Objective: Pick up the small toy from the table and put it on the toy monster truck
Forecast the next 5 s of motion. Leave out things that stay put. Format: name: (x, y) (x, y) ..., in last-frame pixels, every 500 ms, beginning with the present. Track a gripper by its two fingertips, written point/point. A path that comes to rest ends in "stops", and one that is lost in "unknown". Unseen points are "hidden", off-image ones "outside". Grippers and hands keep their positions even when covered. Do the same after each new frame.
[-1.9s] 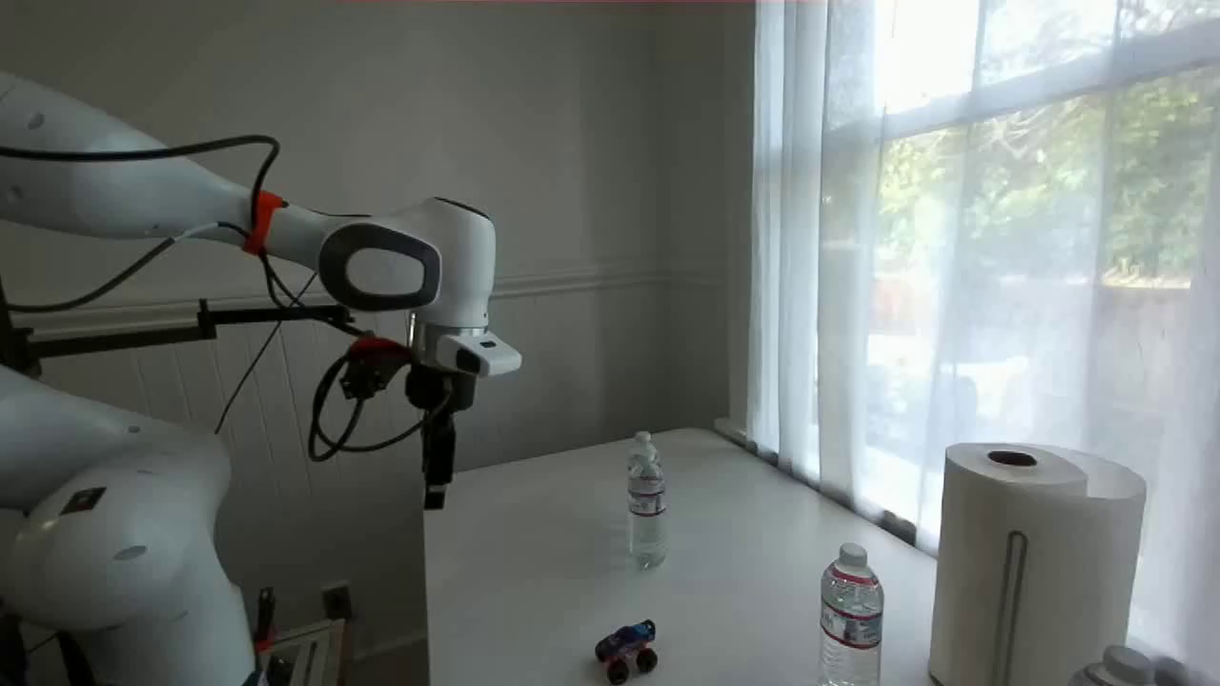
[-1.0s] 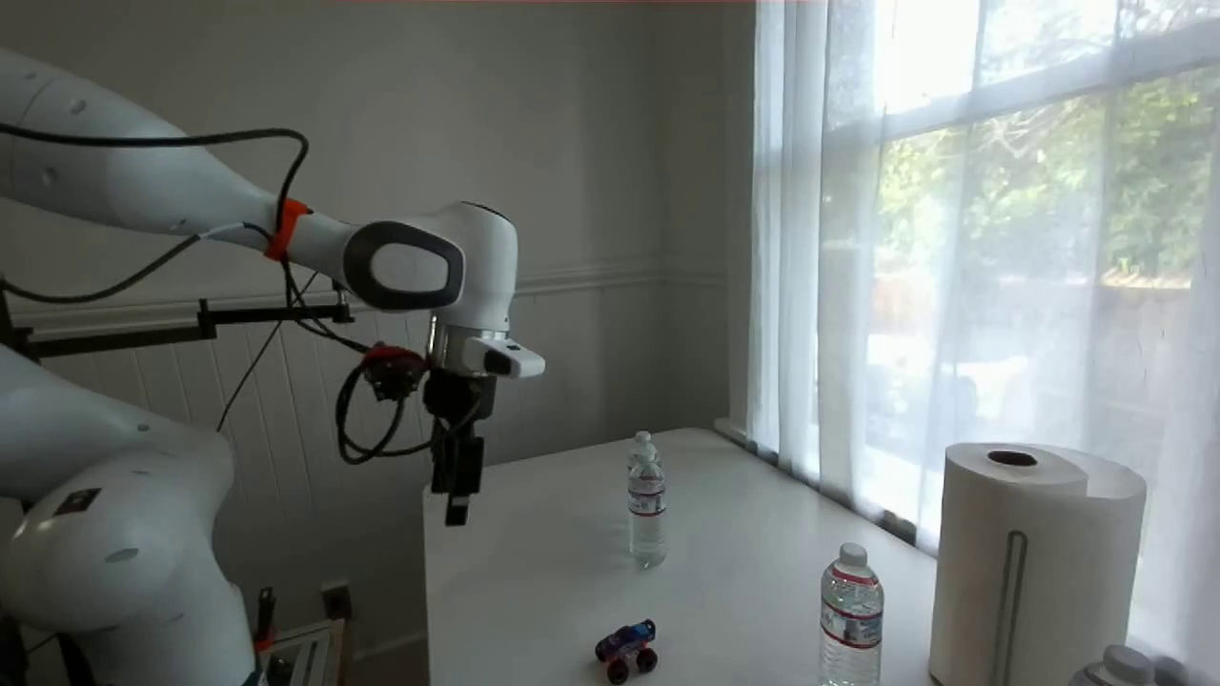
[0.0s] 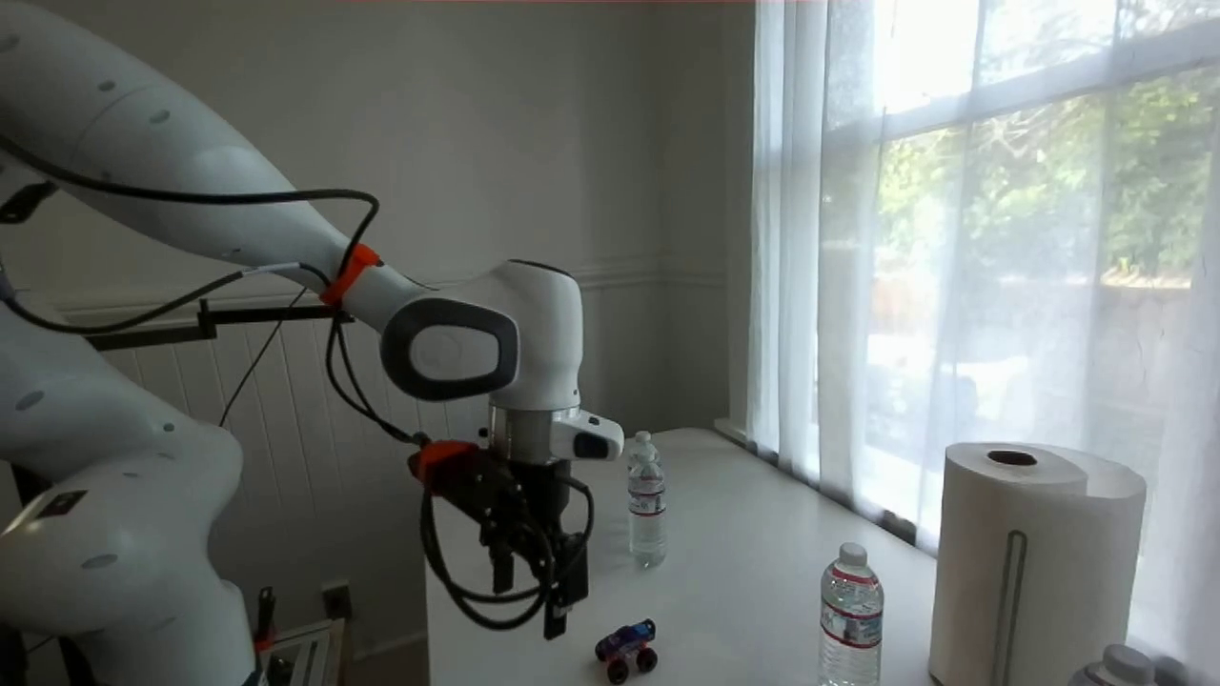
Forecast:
gripper: (553, 632)/(506, 592) (557, 650)/(508, 607) (586, 682)/(533, 636) outside/(556, 677) outside outside outside outside outside outside outside

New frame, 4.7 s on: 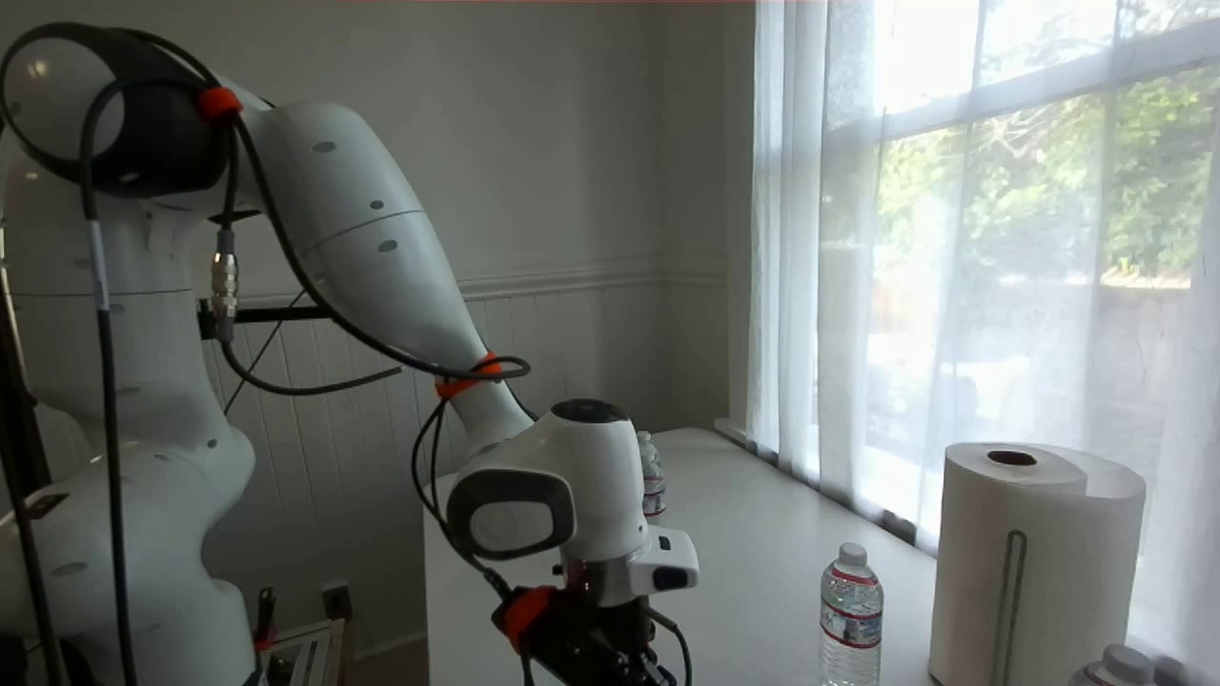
gripper: outside (634, 673)/(626, 667) (618, 640)/(612, 634) (612, 630)/(607, 624) (605, 626)/(602, 619) (606, 628)/(603, 621) (607, 627)/(603, 620) (612, 619)/(608, 613) stops

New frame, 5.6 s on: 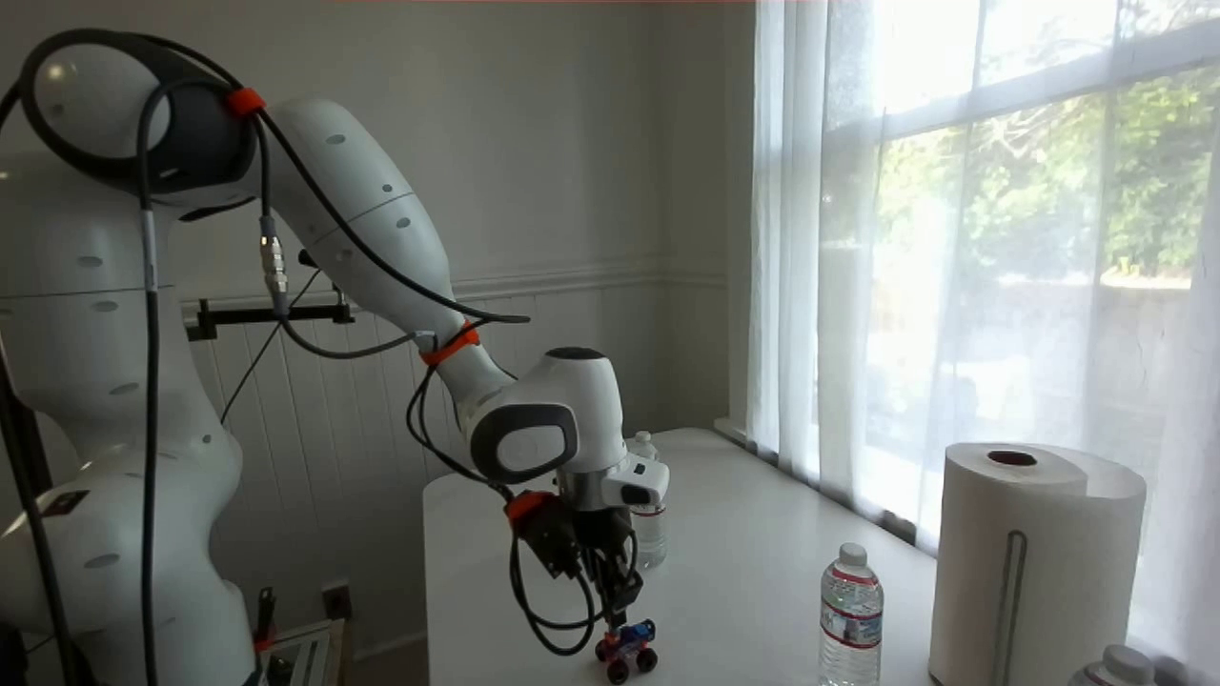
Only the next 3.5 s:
gripper: (618, 622)/(613, 617) (619, 623)/(614, 617) (620, 622)/(615, 617) (623, 622)/(618, 616) (630, 632)/(609, 608) (640, 628)/(606, 591) (642, 576)/(607, 545) (632, 535)/(598, 510)

